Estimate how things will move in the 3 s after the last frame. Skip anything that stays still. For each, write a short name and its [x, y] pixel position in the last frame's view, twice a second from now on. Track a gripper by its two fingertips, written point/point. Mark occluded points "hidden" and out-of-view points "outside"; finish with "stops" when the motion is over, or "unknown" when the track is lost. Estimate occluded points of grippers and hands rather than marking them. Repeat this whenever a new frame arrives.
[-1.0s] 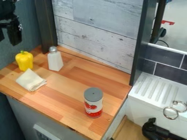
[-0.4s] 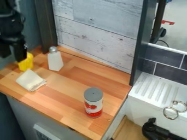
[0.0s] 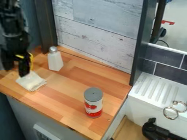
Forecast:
folded white cloth: [31, 80] [31, 80] [31, 80] [34, 83] [46, 89] [55, 93] [58, 95]
black robot gripper: [9, 69]/[24, 76] [14, 75]/[29, 81] [18, 78]/[32, 84] [24, 82]/[37, 89] [35, 90]/[49, 96] [44, 94]/[60, 97] [46, 97]/[63, 99]

